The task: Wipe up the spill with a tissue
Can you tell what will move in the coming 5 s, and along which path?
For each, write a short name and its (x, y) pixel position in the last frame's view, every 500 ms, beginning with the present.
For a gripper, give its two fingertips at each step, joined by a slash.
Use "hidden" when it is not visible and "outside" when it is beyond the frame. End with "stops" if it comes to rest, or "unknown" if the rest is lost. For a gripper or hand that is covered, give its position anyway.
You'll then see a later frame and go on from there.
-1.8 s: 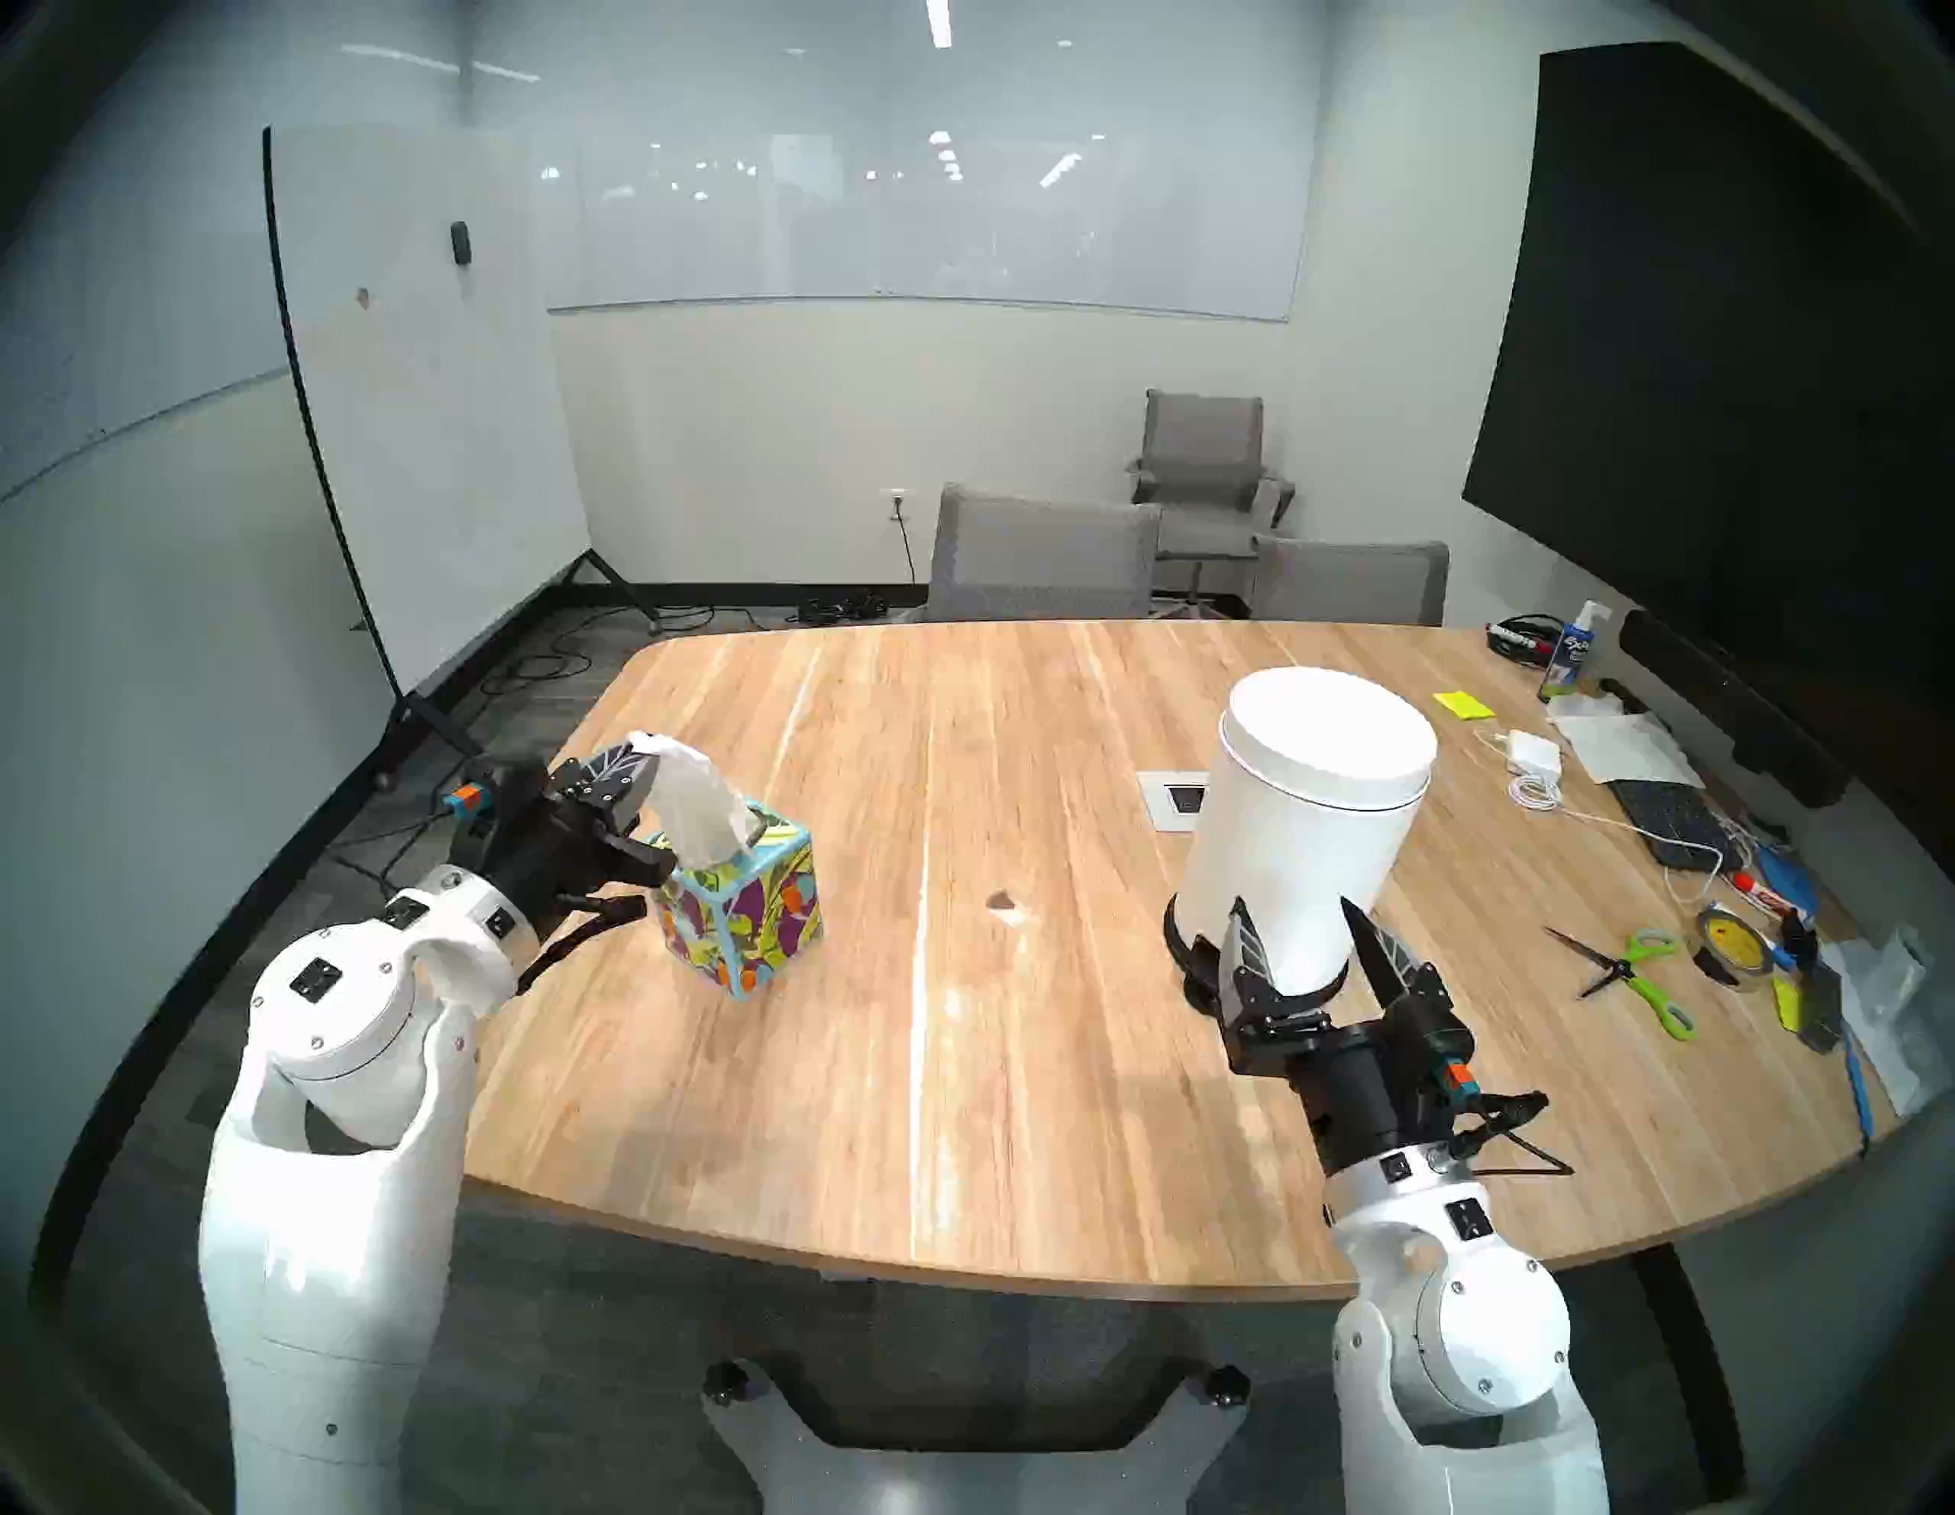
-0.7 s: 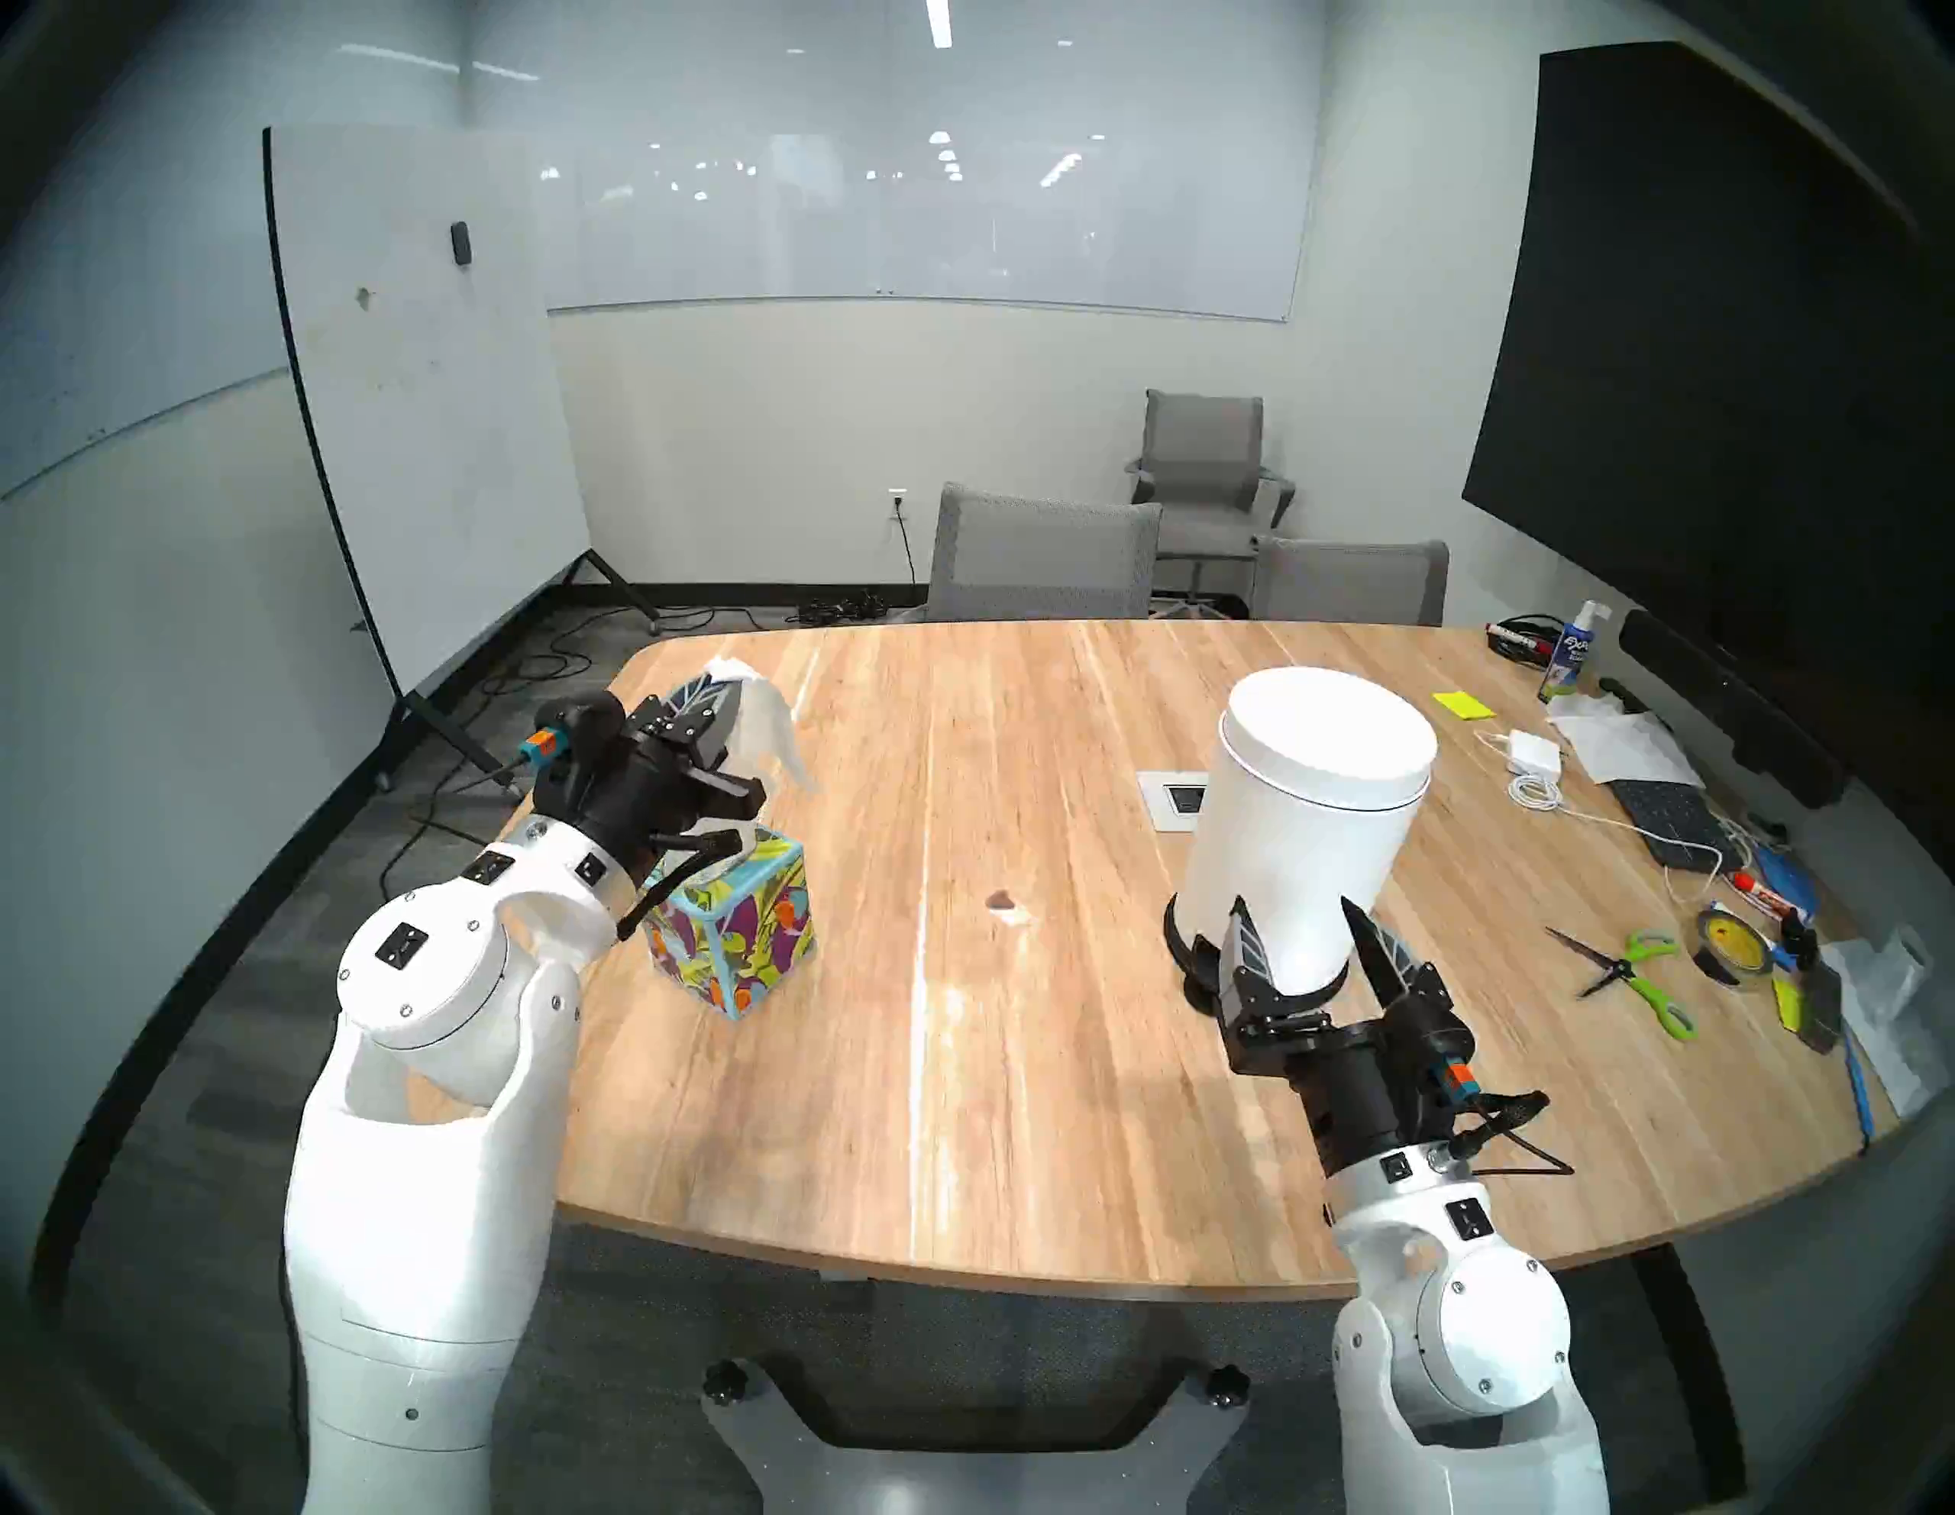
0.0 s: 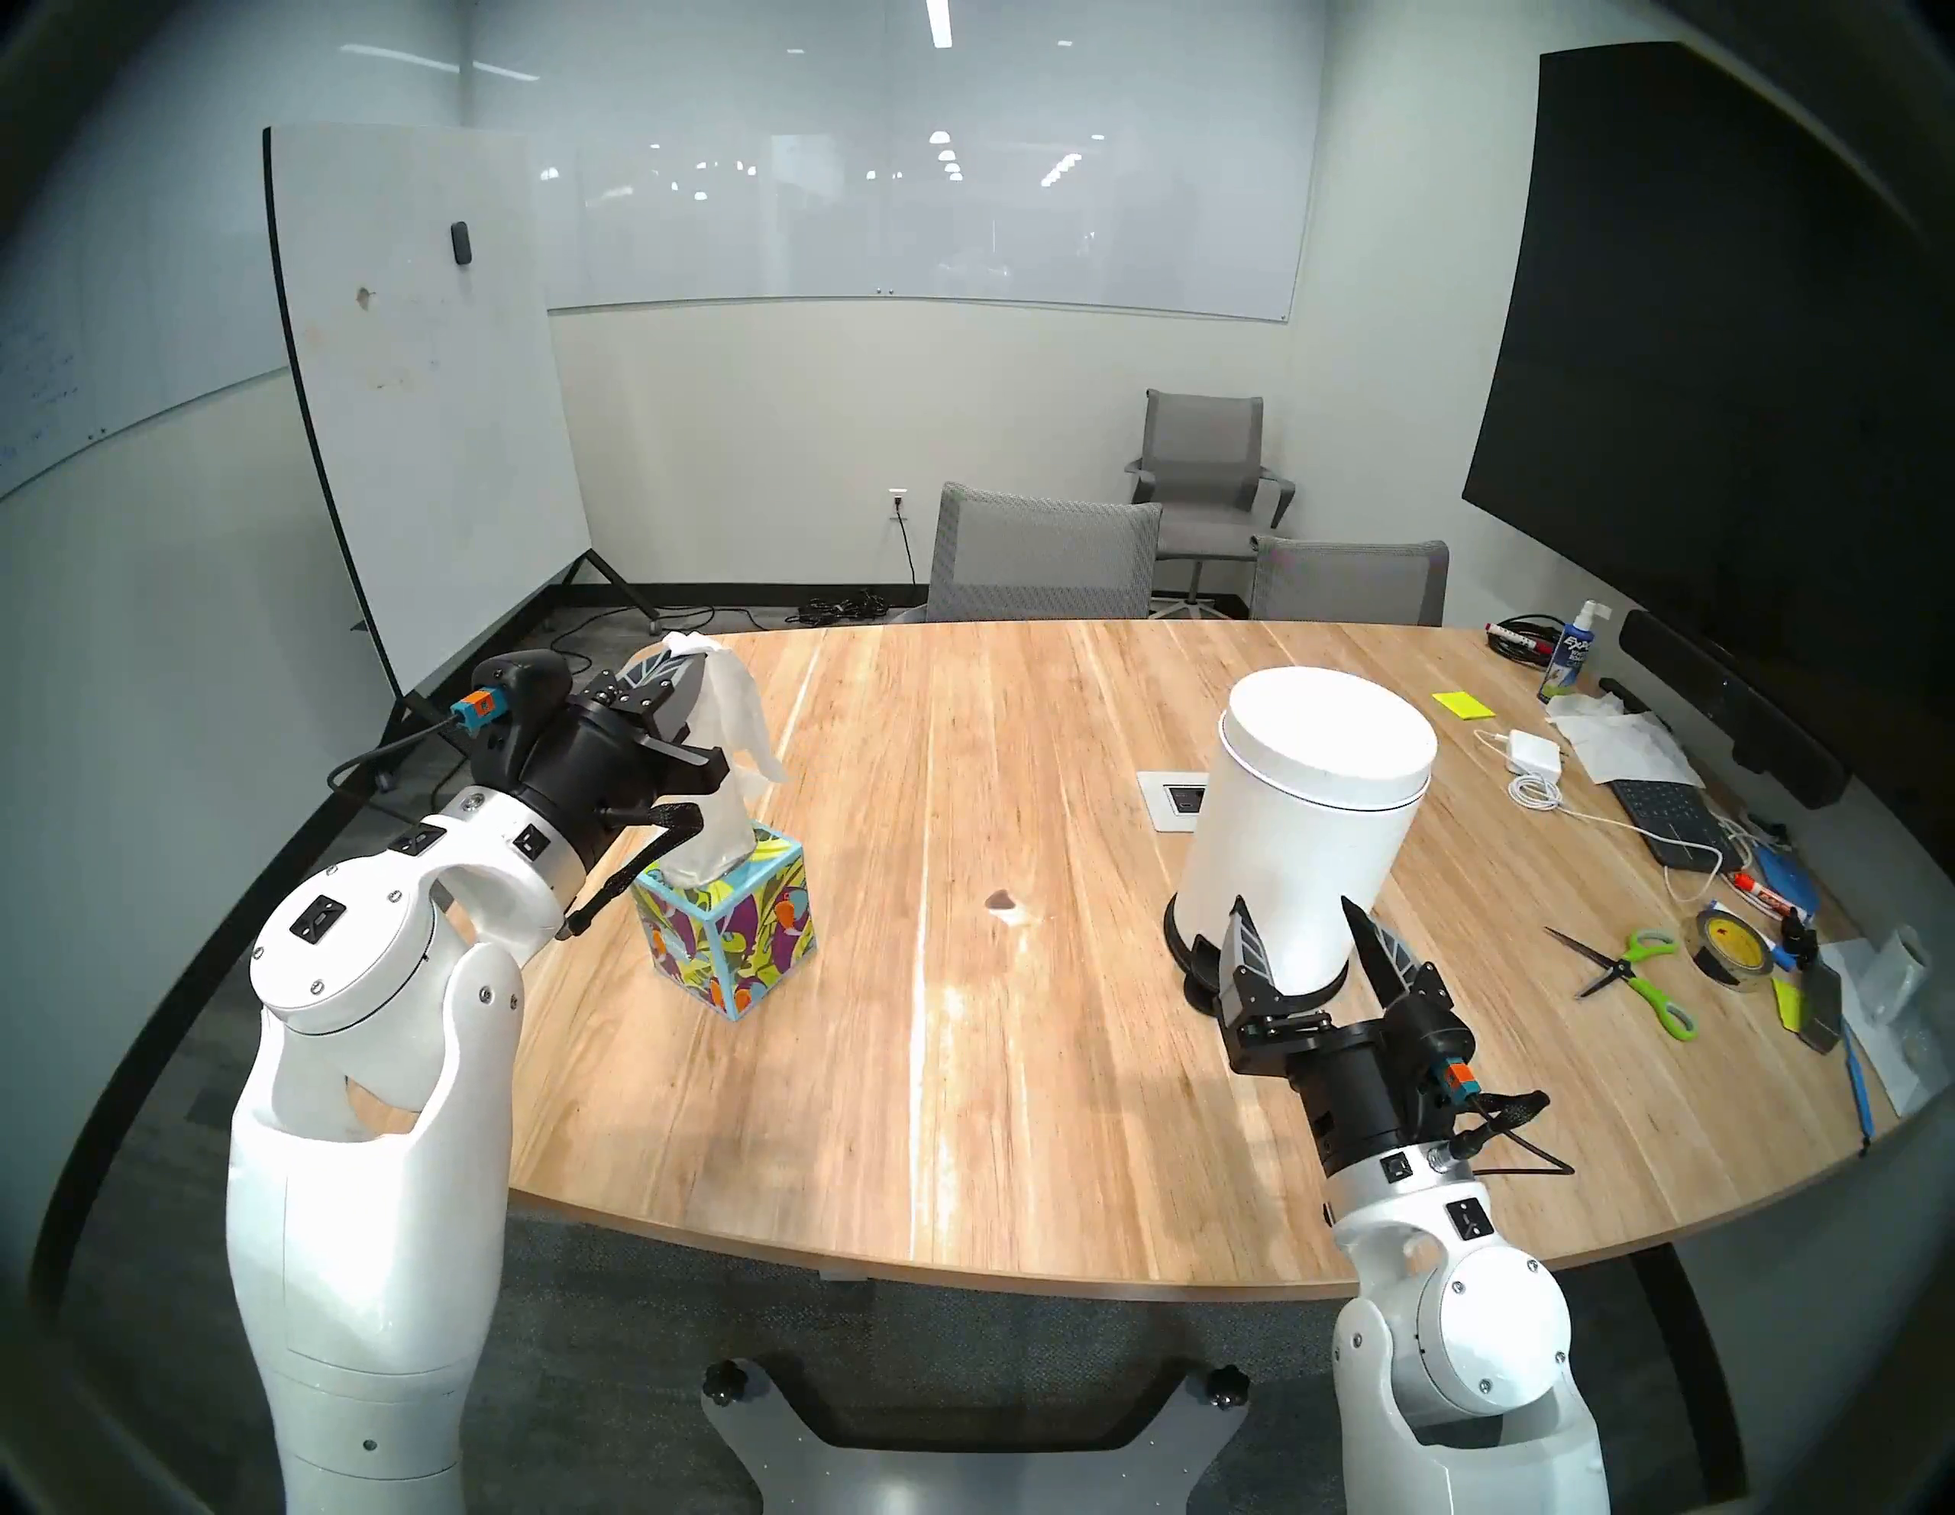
white tissue: (718, 715) (800, 721) (804, 805) (810, 910) (823, 993) (854, 979) (895, 938) (928, 907) (963, 899) (982, 893) (979, 909)
robot's left gripper: (698, 640)/(701, 641) (779, 649)/(782, 650) (803, 691)/(807, 692) (774, 842)/(777, 843) (814, 961)/(818, 963) (841, 916)/(844, 917) (883, 878)/(886, 879) (920, 844)/(923, 846) (949, 851)/(952, 853) (987, 844)/(989, 845) (983, 860)/(986, 861)

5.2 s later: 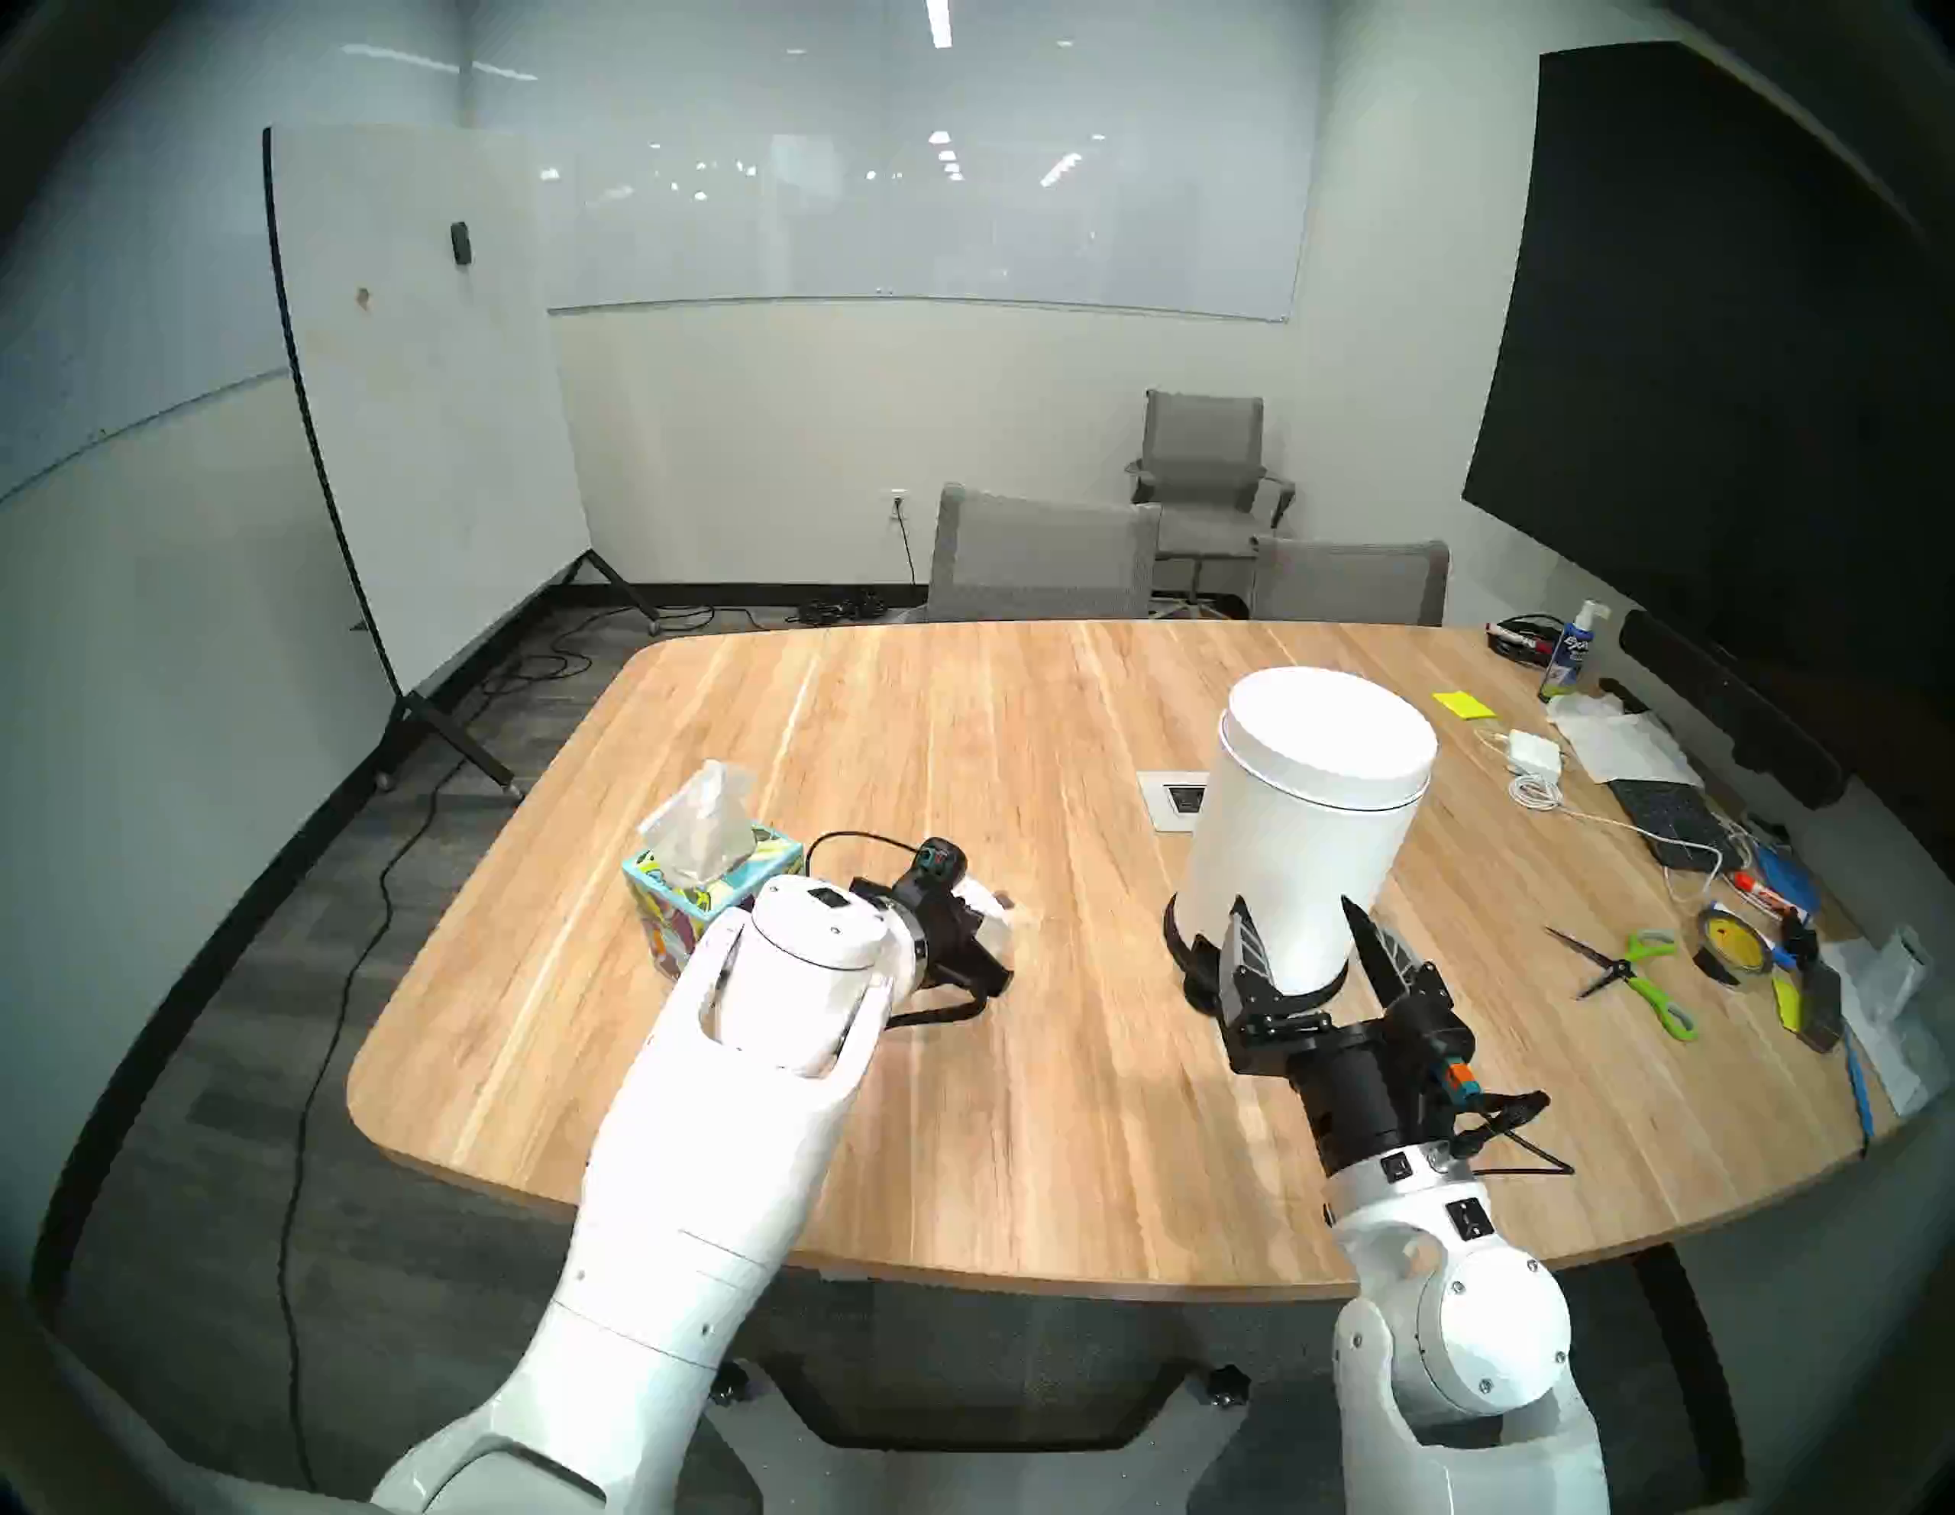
white tissue: (977, 916) (984, 919) (984, 922) (1008, 929) (1020, 929) (1020, 913) hidden hidden hidden hidden hidden
robot's left gripper: (980, 911)/(982, 913) (979, 910)/(982, 911) (980, 915)/(983, 916) (1008, 929)/(1011, 931) (1021, 923)/(1023, 924) (1021, 905)/(1023, 906) (1019, 890)/(1021, 891) (1010, 877)/(1013, 878) (1031, 900)/(1034, 900) (1008, 876)/(1011, 876) (996, 863)/(999, 863)

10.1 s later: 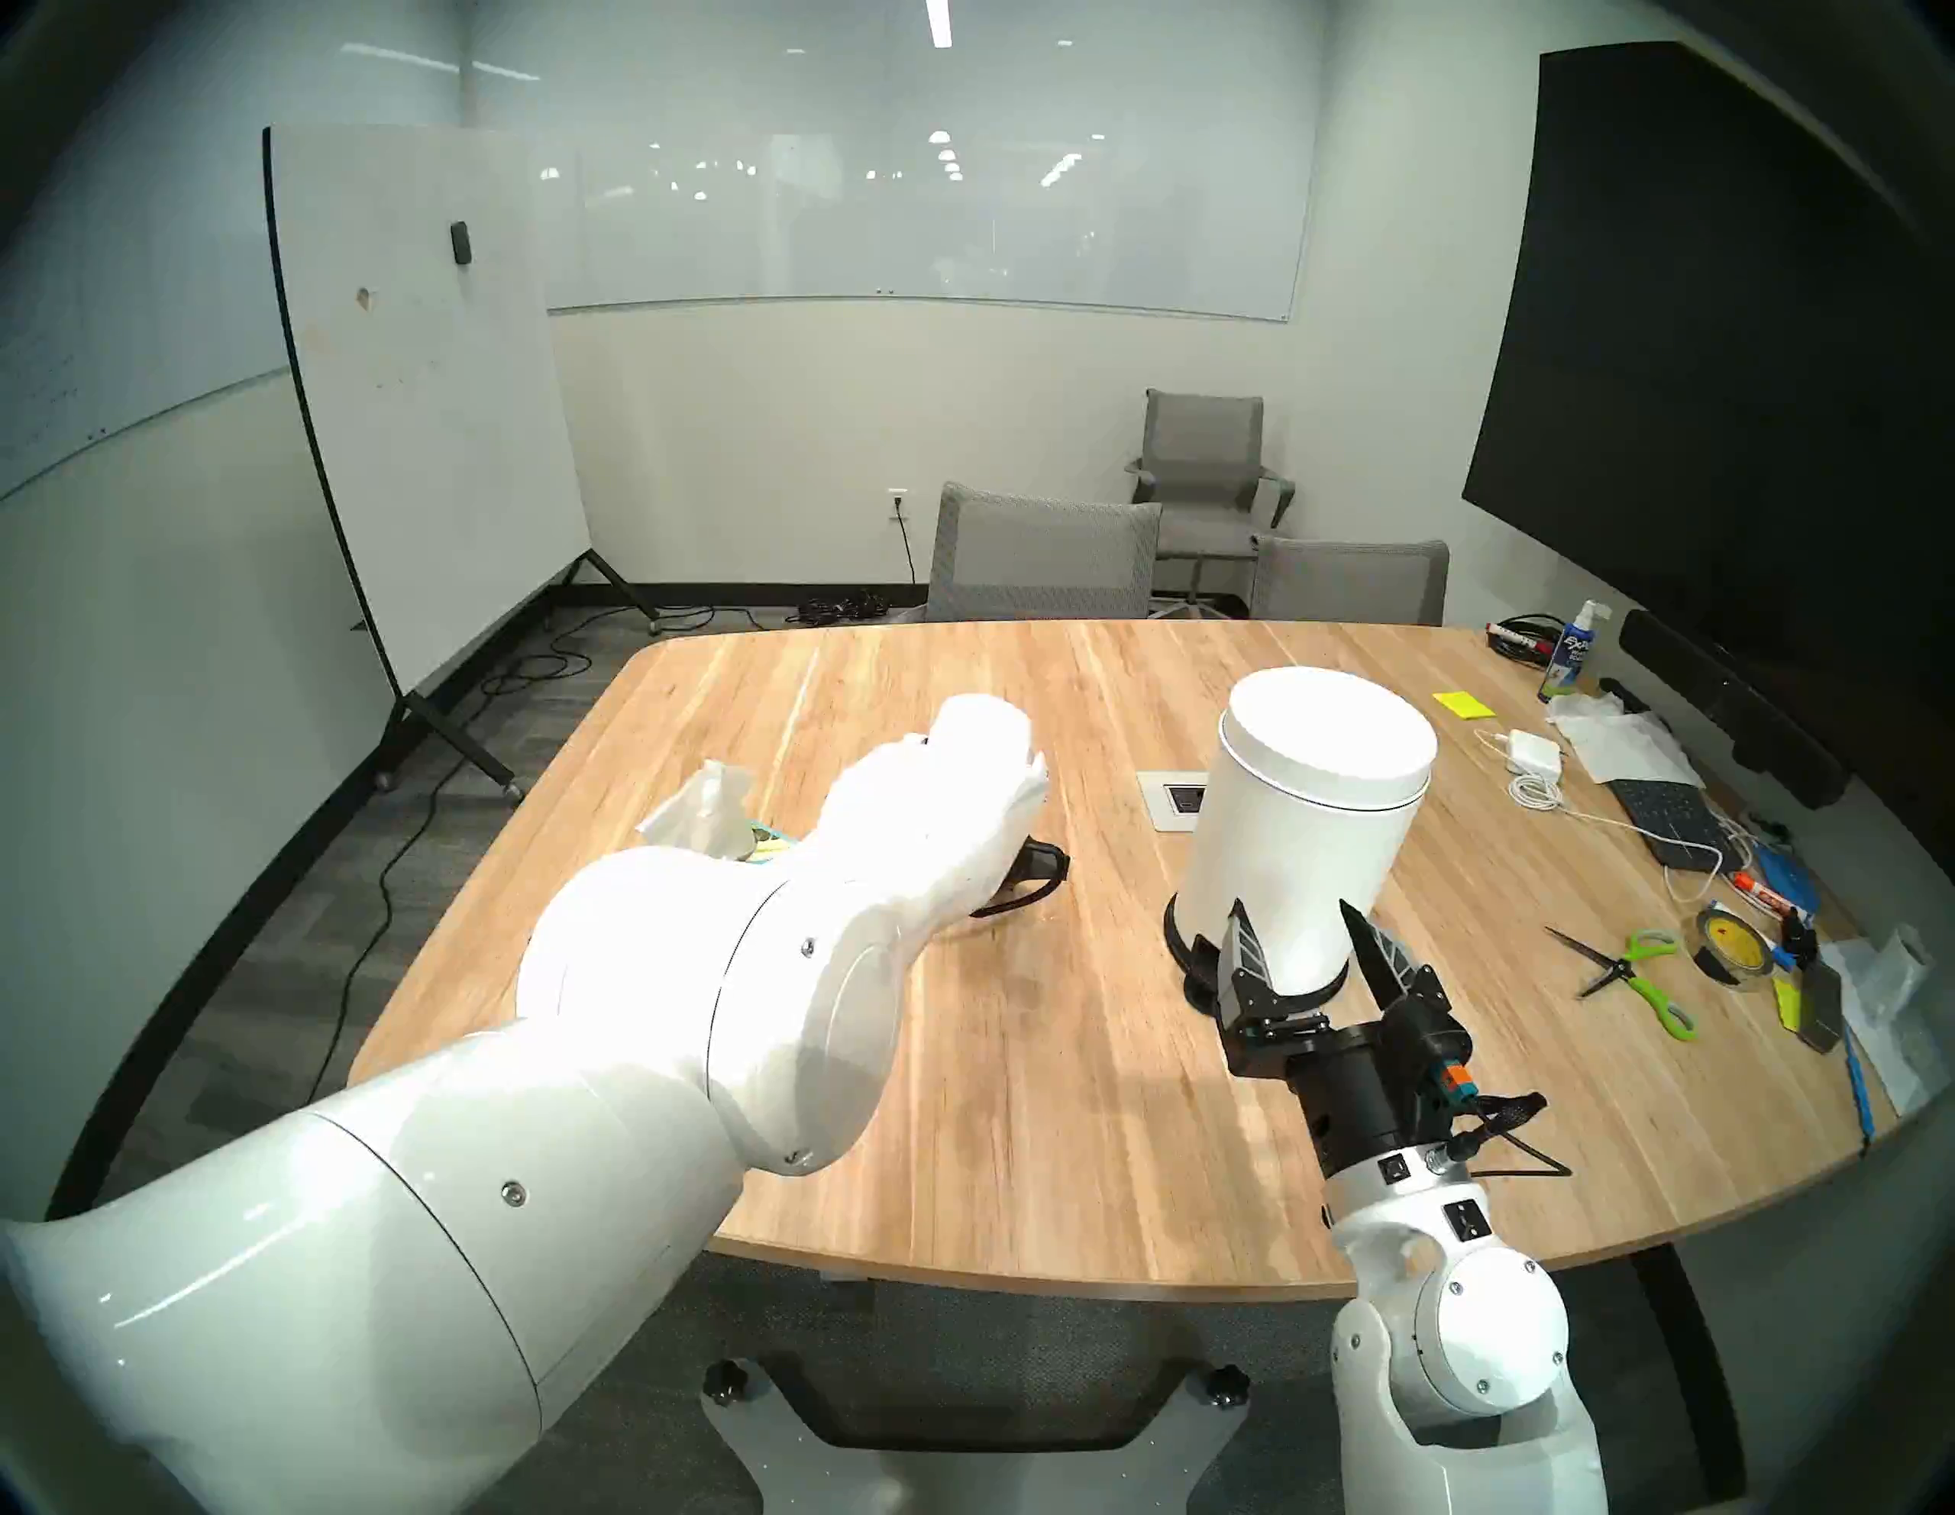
white tissue: (965, 901) hidden hidden hidden hidden (854, 776) (830, 715) (820, 683) (819, 685) (811, 711) (800, 733)
robot's left gripper: (1000, 881)/(1002, 882) (981, 882)/(984, 883) (943, 868)/(946, 869) (912, 838)/(914, 838) (884, 837)/(886, 837) (862, 738)/(864, 739) (833, 646)/(836, 647) (819, 607)/(822, 607) (820, 609)/(822, 609) (811, 648)/(814, 648) (783, 669)/(785, 669)

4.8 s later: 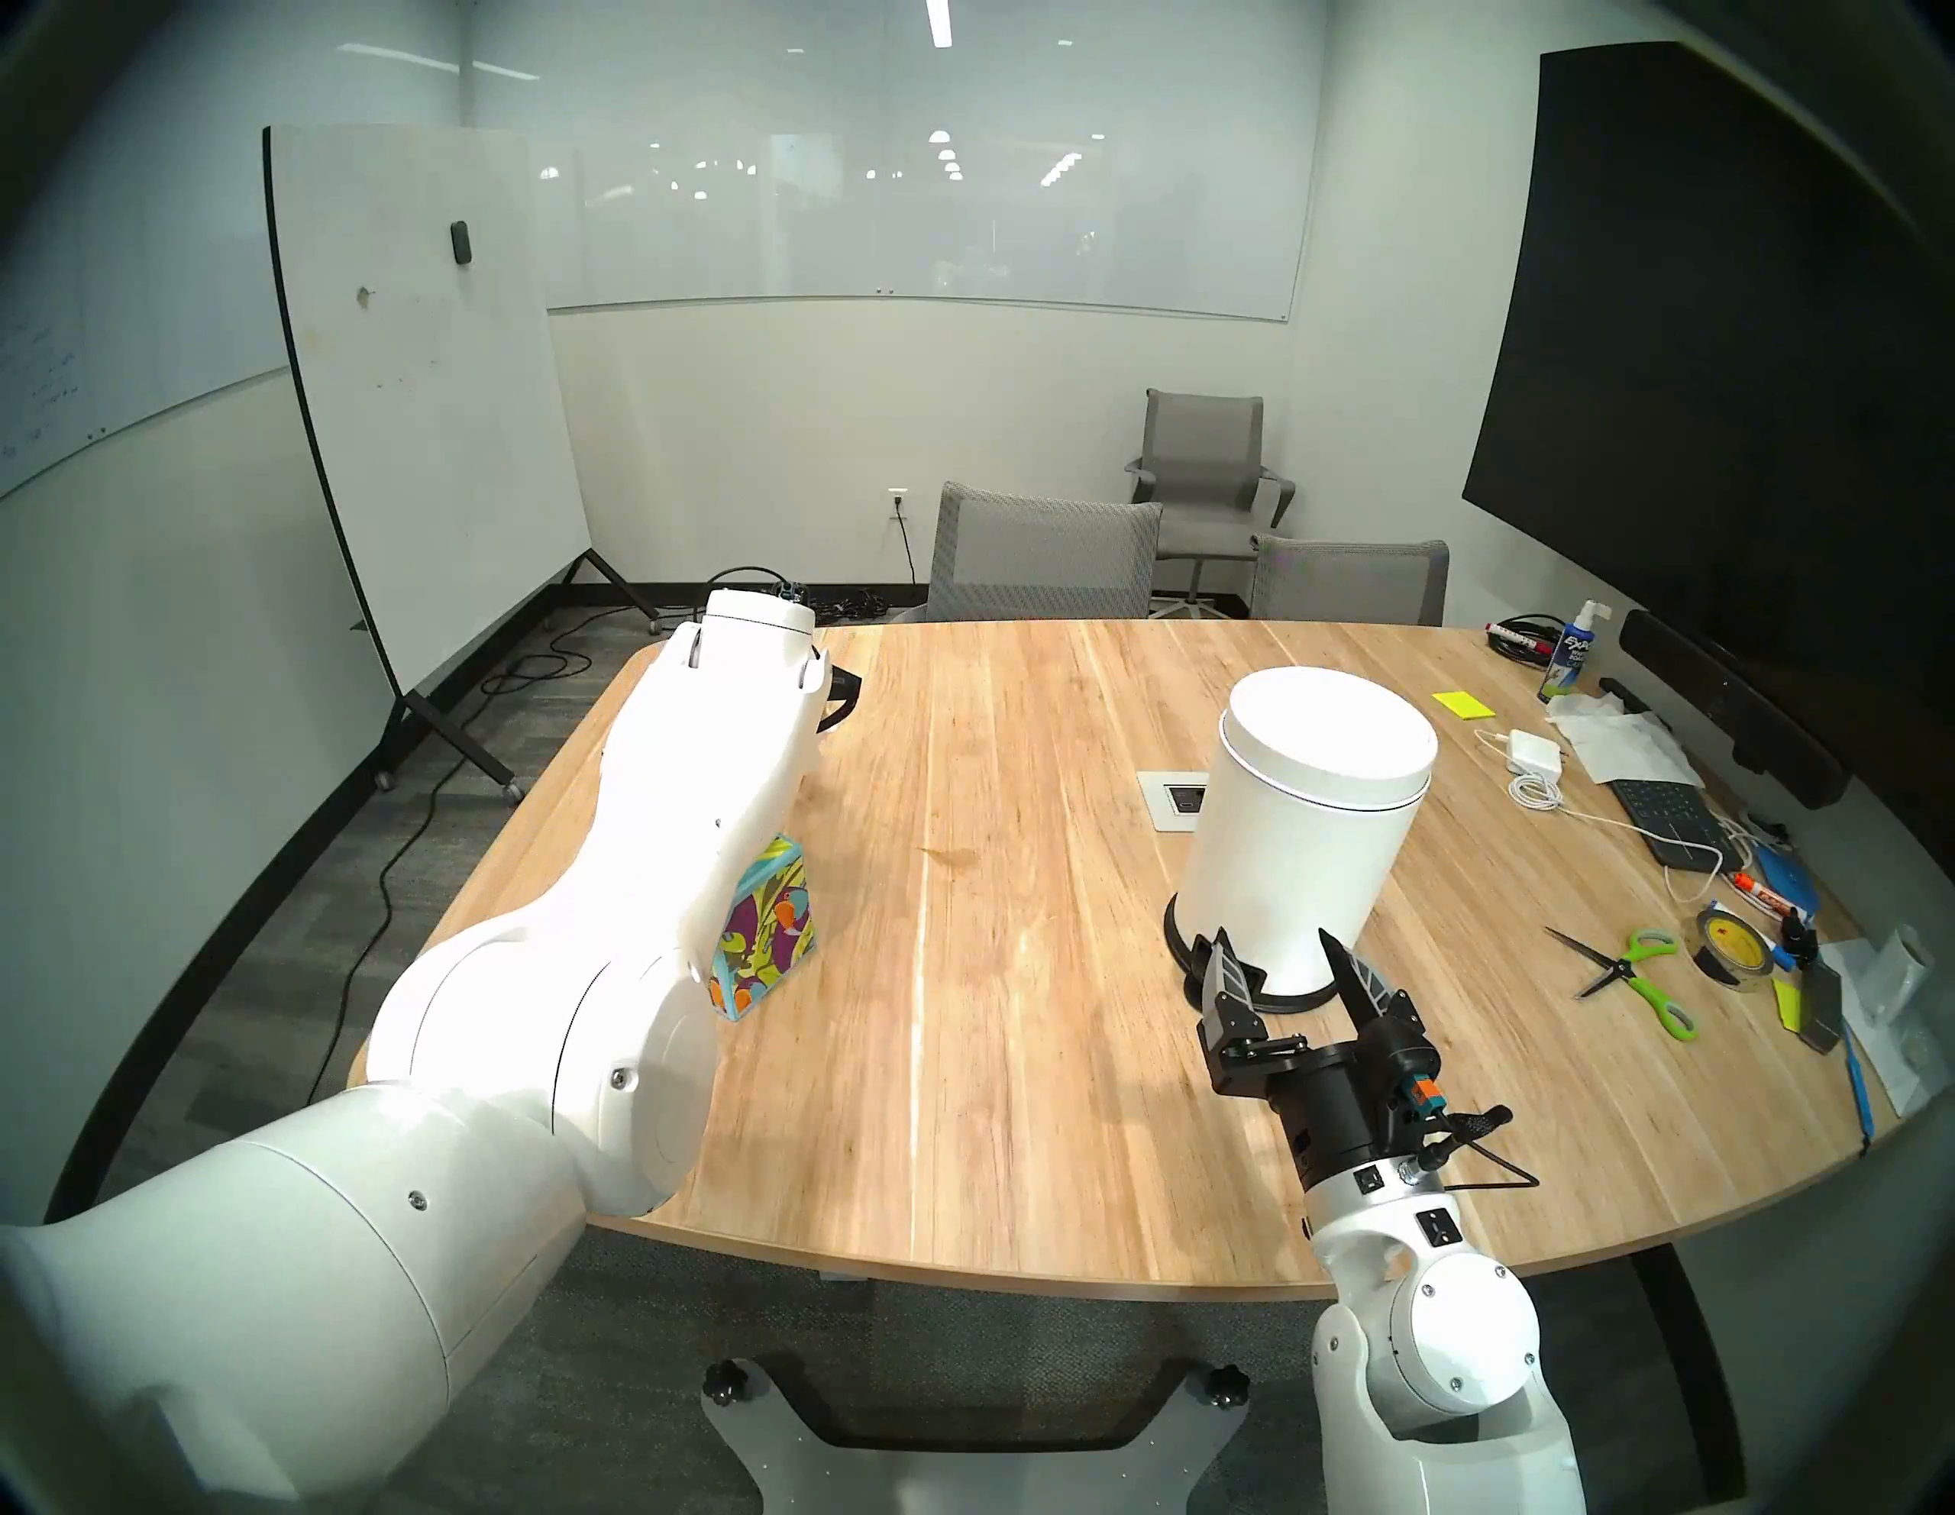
white tissue: (800, 733) hidden hidden hidden (761, 608) (754, 576) (743, 523) (733, 506) (725, 543) (773, 608) (834, 657)
robot's left gripper: (794, 667)/(797, 667) (773, 659)/(775, 660) (774, 640)/(777, 640) (766, 609)/(769, 609) (753, 571)/(756, 571) (734, 525)/(737, 525) (722, 463)/(725, 463) (737, 441)/(741, 441) (715, 484)/(719, 485) (749, 529)/(753, 530) (819, 604)/(822, 604)

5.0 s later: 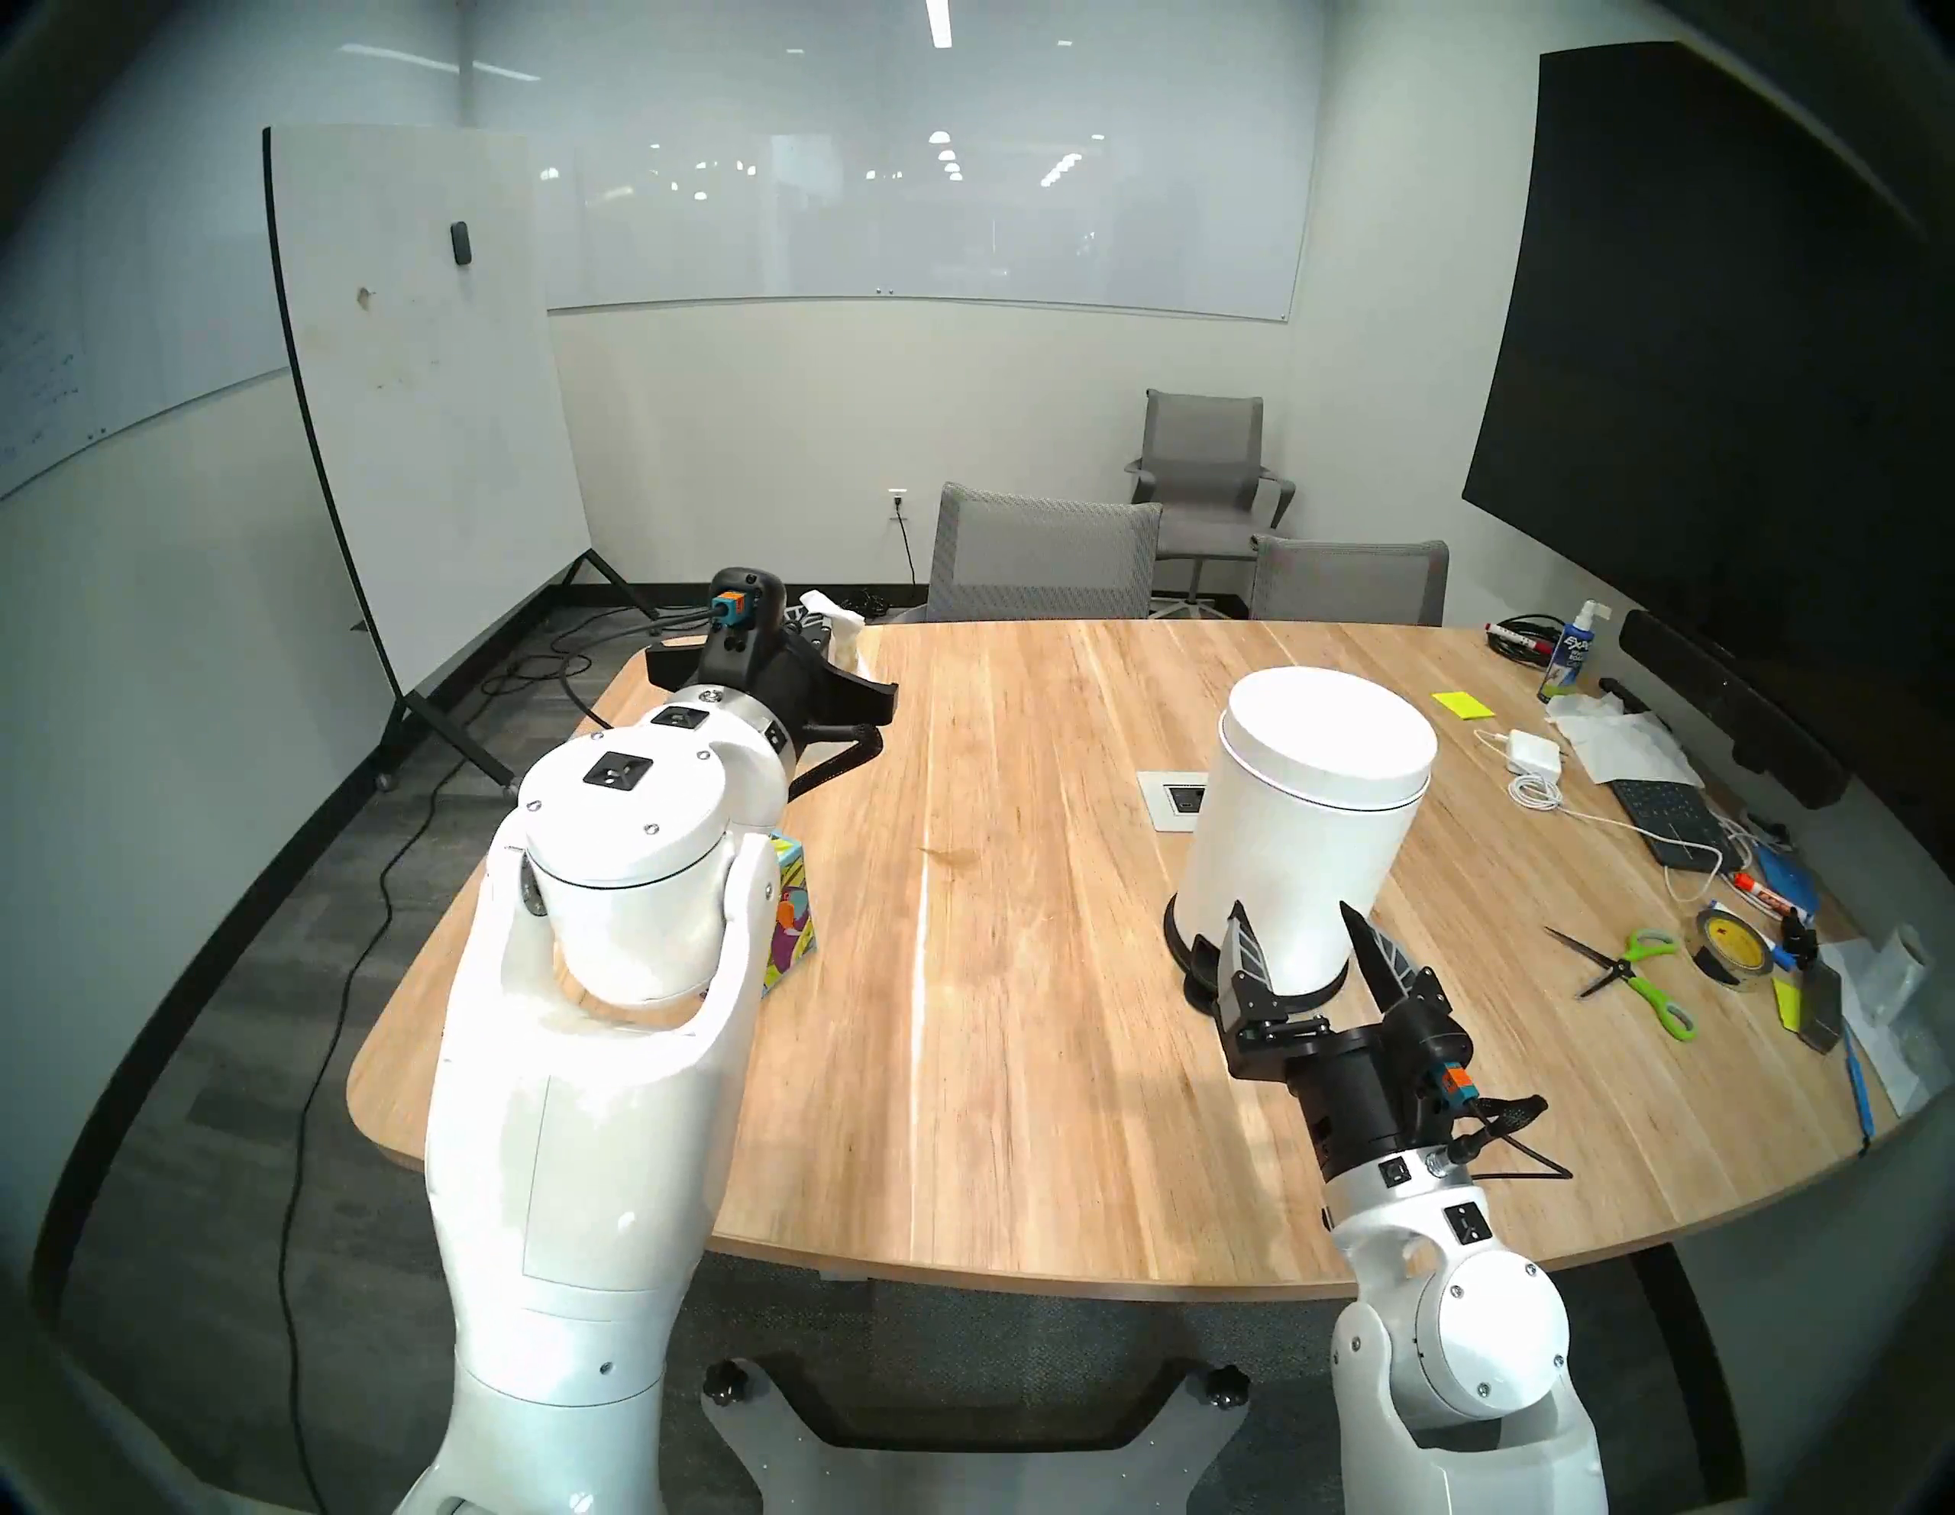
white tissue: (834, 657) (758, 641) (735, 684) (716, 712) (707, 701) (720, 694) (727, 707) (751, 723) stops
robot's left gripper: (819, 604)/(822, 604) (740, 572)/(744, 572) (701, 607)/(705, 608) (670, 634)/(674, 635) (670, 621)/(674, 622) (682, 605)/(686, 606) (694, 624)/(699, 625) (718, 645)/(722, 647) stops
robot's right gripper: (1338, 912)/(1236, 911) (1339, 909)/(1236, 909) (1339, 908)/(1237, 908) (1408, 856)/(1299, 857) (1369, 859)/(1264, 871) (1354, 855)/(1248, 867) (1348, 838)/(1242, 849) (1358, 860)/(1258, 867) (1318, 861)/(1221, 865) (1339, 917)/(1249, 914) (1279, 908)/(1274, 908)

